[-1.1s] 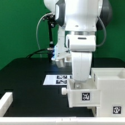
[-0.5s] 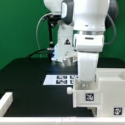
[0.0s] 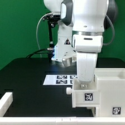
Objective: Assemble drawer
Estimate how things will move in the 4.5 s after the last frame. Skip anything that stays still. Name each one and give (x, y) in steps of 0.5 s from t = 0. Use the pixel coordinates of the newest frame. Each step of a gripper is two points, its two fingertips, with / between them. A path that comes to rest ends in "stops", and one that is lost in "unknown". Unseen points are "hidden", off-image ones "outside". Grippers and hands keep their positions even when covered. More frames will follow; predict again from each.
white drawer with knob: (87, 93) (87, 94) (87, 94) (94, 94) (101, 94) (103, 93) (104, 93) (103, 94) (104, 93) (106, 94)
gripper: (84, 88)/(84, 88) (77, 78)/(78, 73) (56, 87)/(60, 78) (68, 93)/(70, 83) (82, 91)/(83, 82) (89, 89)/(90, 81) (83, 91)/(85, 82) (74, 88)/(76, 79) (83, 90)/(85, 81) (80, 91)/(82, 82)

